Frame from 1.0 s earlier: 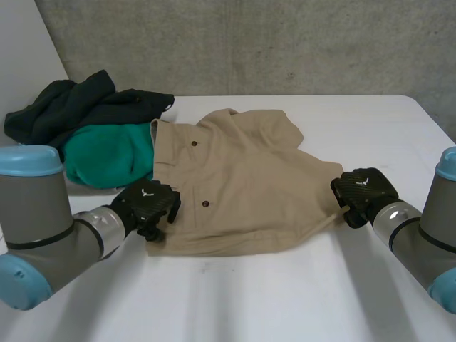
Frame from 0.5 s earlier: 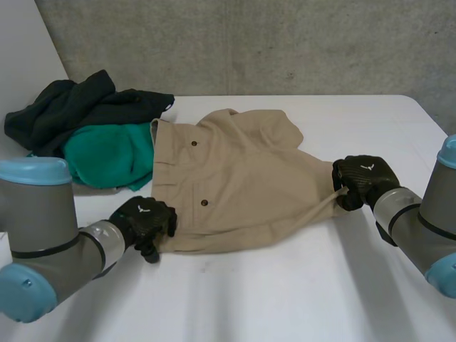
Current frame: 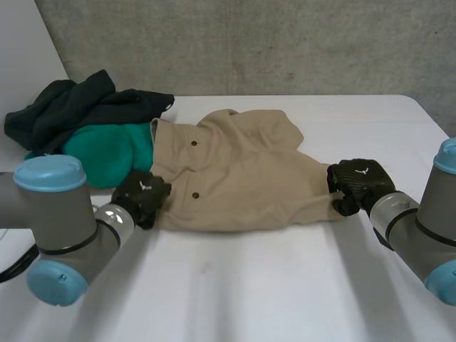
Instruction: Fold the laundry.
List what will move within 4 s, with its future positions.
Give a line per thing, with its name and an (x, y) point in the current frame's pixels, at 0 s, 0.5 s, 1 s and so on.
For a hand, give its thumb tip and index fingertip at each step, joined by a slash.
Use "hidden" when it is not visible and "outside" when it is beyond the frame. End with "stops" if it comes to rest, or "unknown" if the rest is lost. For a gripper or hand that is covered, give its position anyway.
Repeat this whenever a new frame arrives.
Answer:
tan shorts: (234, 176) (189, 110) (206, 152) (223, 194) (224, 207) (239, 176) (246, 130) (250, 142) (253, 152)
left robot hand: (151, 224)/(160, 209) outside outside (140, 291)/(168, 232) (145, 275)/(155, 256) (128, 172)/(133, 160) (135, 52)/(139, 31) (156, 118)/(160, 99) (172, 170)/(177, 154)
right robot hand: (335, 205)/(332, 192) (346, 209)/(331, 143) (339, 217)/(321, 171) (331, 226)/(311, 198) (318, 199)/(307, 186) (343, 151)/(335, 138) (373, 66)/(368, 48) (354, 123)/(349, 108) (338, 170)/(333, 155)

